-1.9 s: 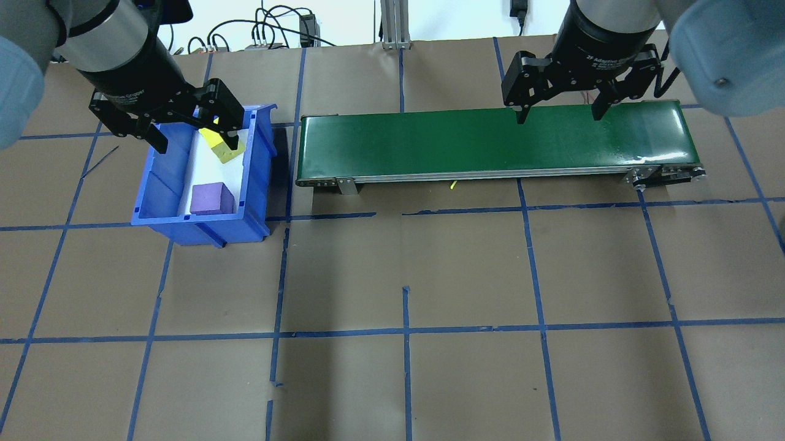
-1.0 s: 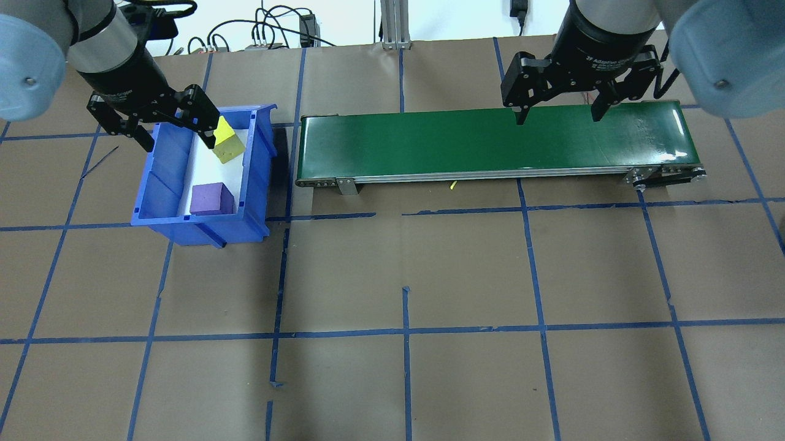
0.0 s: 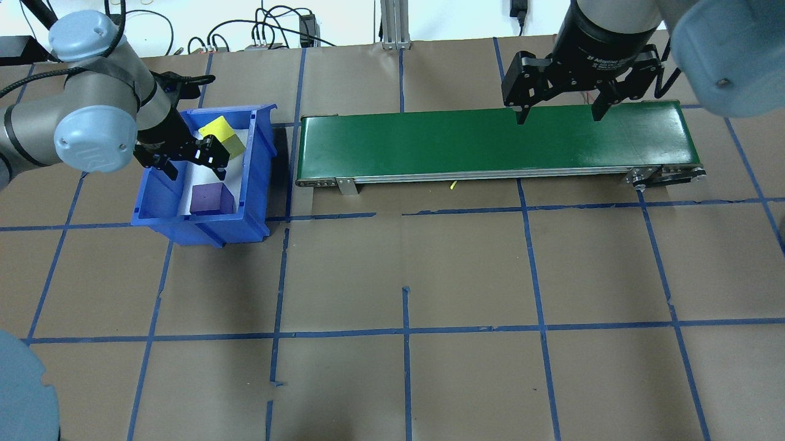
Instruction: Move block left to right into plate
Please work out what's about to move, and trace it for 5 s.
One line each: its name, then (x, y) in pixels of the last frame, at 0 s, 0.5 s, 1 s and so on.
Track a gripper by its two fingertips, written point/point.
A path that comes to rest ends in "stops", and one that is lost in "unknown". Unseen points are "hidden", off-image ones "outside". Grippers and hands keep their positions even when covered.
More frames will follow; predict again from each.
purple block: (212, 201) (212, 200) (210, 197) (204, 175) (226, 142) (288, 139) (335, 139) (348, 142) (364, 141) (380, 140) (395, 139)
robot's left gripper: (177, 176)/(222, 176) (187, 192)/(230, 191) (209, 203)/(219, 203) (198, 179)/(207, 179) (229, 133)/(239, 133) (315, 127)/(324, 127) (312, 139)/(355, 135) (315, 137)/(359, 130) (274, 116)/(321, 113) (200, 101)/(246, 99) (190, 120)/(234, 110)
robot's right gripper: (520, 118)/(590, 116) (522, 118)/(593, 115) (522, 119)/(593, 116) (522, 118)/(593, 116) (522, 119)/(593, 116) (522, 119)/(593, 116) (522, 119)/(593, 116) (523, 119)/(593, 116) (551, 113)/(620, 109) (622, 96)/(693, 88) (647, 95)/(719, 89)

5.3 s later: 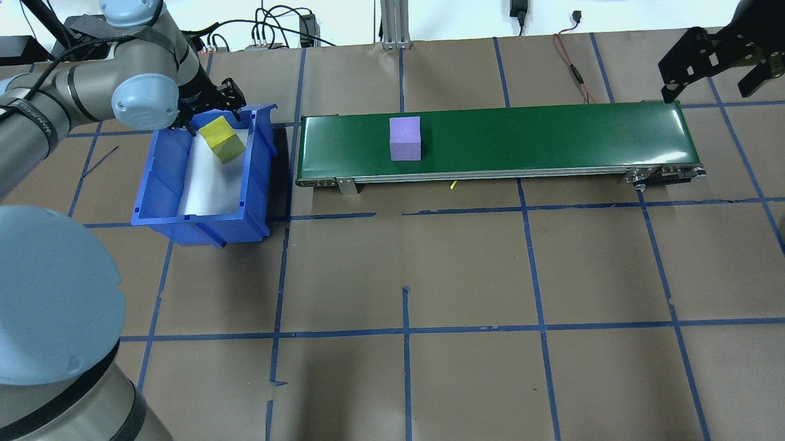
purple block: (405, 138) (422, 138) (438, 137) (454, 136) (469, 136) (484, 135) (500, 135) (515, 134) (530, 133) (546, 132) (563, 132)
yellow block: (222, 140) (223, 139) (222, 138) (211, 137) (200, 120) (243, 114) (297, 119) (324, 125) (334, 137) (343, 138) (359, 137)
robot's left gripper: (196, 132)/(237, 119) (207, 137)/(239, 127) (212, 140)/(232, 133) (204, 136)/(216, 132) (185, 118)/(198, 114) (235, 108)/(250, 106) (299, 117)/(313, 117) (320, 121)/(334, 121) (312, 131)/(356, 133) (309, 119)/(354, 121) (228, 115)/(283, 113)
robot's right gripper: (668, 98)/(740, 92) (762, 103)/outside outside (779, 67)/outside (752, 65)/outside (695, 103)/(735, 114) (678, 124)/(717, 142) (676, 129)/(713, 140) (683, 105)/(719, 117) (651, 92)/(686, 103) (588, 89)/(623, 104)

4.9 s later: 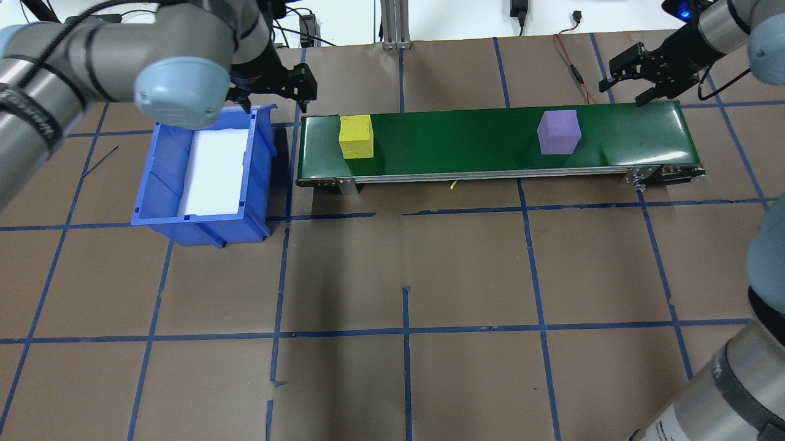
purple block: (559, 132) (576, 131) (592, 131) (605, 132) (678, 129) (778, 165) hidden hidden hidden hidden hidden
yellow block: (356, 137) (373, 136) (389, 135) (404, 135) (421, 134) (436, 133) (452, 132) (469, 132) (485, 131) (502, 131) (519, 130)
robot's left gripper: (255, 109)/(307, 109) (166, 150)/(232, 145) (155, 156)/(225, 150) (157, 151)/(227, 146) (148, 150)/(218, 145) (103, 152)/(173, 142) (104, 156)/(172, 143) (160, 160)/(227, 154) (190, 160)/(257, 159) (187, 157)/(254, 156) (185, 152)/(252, 150)
robot's right gripper: (601, 89)/(636, 103) (564, 100)/(600, 116) (568, 122)/(602, 134) (587, 137)/(603, 141) (650, 131)/(668, 133) (781, 177)/outside outside outside outside outside (717, 104)/(768, 90)

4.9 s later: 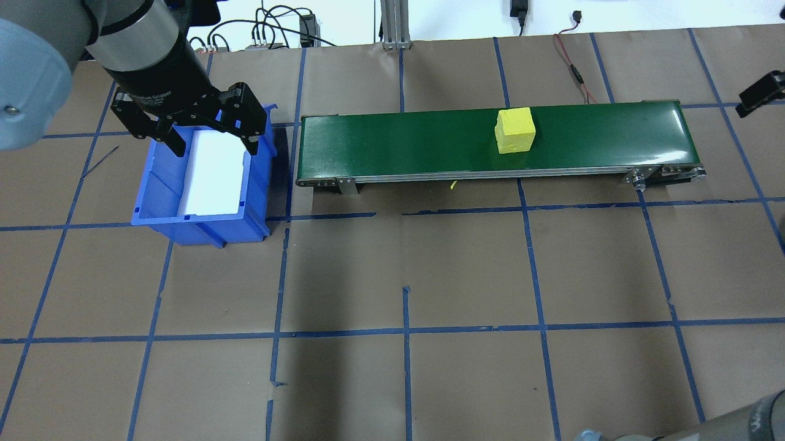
yellow block: (515, 130) (531, 130) (547, 129) (564, 129) (579, 131) (656, 134) hidden hidden hidden hidden hidden
robot's left gripper: (186, 152)/(253, 151) (170, 146)/(239, 143) (160, 146)/(229, 141) stops
robot's right gripper: (743, 114)/outside (619, 89)/(668, 80) (553, 102)/(597, 100) (545, 121)/(583, 120) (567, 133)/(581, 132) (658, 136)/(673, 136) outside outside outside outside outside

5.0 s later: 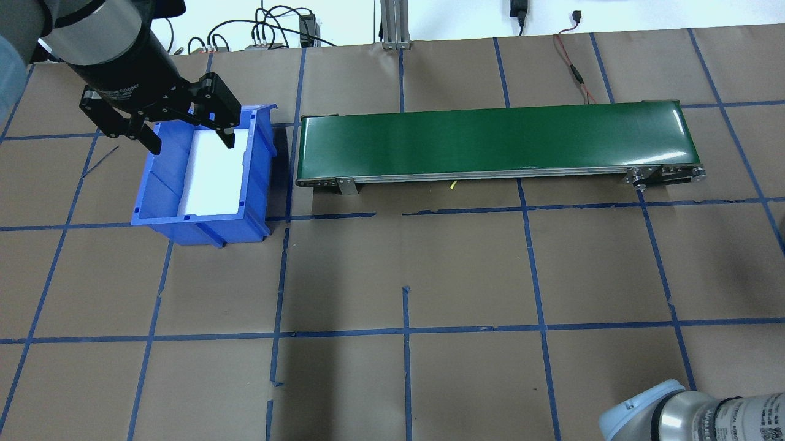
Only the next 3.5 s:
robot's left gripper: (161, 149)/(230, 143) (151, 152)/(221, 146) (140, 163)/(211, 157) (134, 166)/(206, 160) stops
robot's right gripper: outside outside outside outside (656, 22)/outside (557, 52)/(629, 60) (538, 91)/(608, 106) (536, 99)/(605, 113)

